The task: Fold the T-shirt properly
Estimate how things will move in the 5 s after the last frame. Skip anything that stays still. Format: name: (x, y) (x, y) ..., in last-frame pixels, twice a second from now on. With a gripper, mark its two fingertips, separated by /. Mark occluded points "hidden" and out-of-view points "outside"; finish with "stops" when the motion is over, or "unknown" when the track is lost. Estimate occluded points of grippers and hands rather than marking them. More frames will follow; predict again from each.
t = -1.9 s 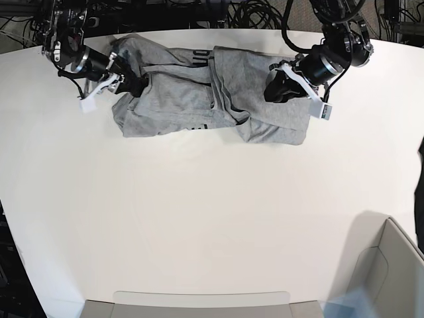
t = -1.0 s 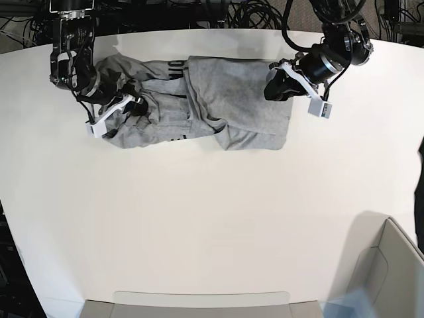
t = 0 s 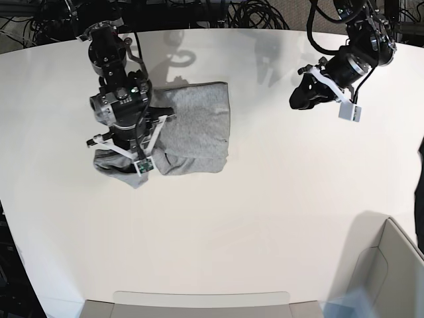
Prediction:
grey T-shirt with black lettering: (170, 131) (185, 133) (191, 133) (191, 133) (191, 133) (191, 133) (197, 134) (207, 135) (207, 135) (215, 143) (230, 156)
robot's left gripper: (294, 105)/(289, 103) (296, 105)/(291, 103) (295, 102)/(290, 100) (294, 97)/(289, 96) (276, 125)/(276, 125) (212, 114)/(212, 114) (232, 151)/(232, 151) (245, 164)/(245, 164) (199, 82)/(199, 82) (243, 116)/(243, 116) (282, 172)/(282, 172)
robot's right gripper: (135, 146)/(131, 148) (177, 150)/(173, 152) (207, 133)/(190, 145) (237, 137)/(219, 150) (146, 174)/(145, 174) (128, 143)/(127, 143) (153, 118)/(152, 118) (139, 161)/(137, 162) (154, 179)/(153, 179) (163, 147)/(162, 147) (187, 109)/(186, 110)

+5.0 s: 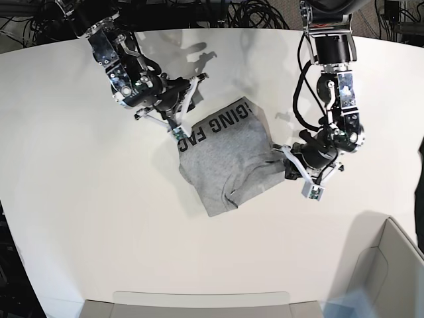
grey T-shirt with black lettering: (230, 156) (230, 156) (244, 171) (250, 177) (253, 180) (268, 181) (316, 173) (317, 169) stops
robot's left gripper: (282, 172)/(282, 172) (203, 143)/(203, 143) (232, 116)/(231, 116) (268, 147)/(268, 147) (237, 168)/(237, 168) (276, 160)/(276, 160) (314, 153)/(314, 153) (330, 135)/(330, 134) (369, 41)/(369, 41) outside outside
robot's right gripper: (187, 109)/(186, 110) (91, 154)/(90, 154) (81, 146)/(79, 146) (83, 146)/(82, 146) (85, 133)/(84, 133) (84, 133)/(83, 133) (100, 140)/(99, 140) (121, 85)/(120, 86) (91, 14)/(90, 14) outside outside

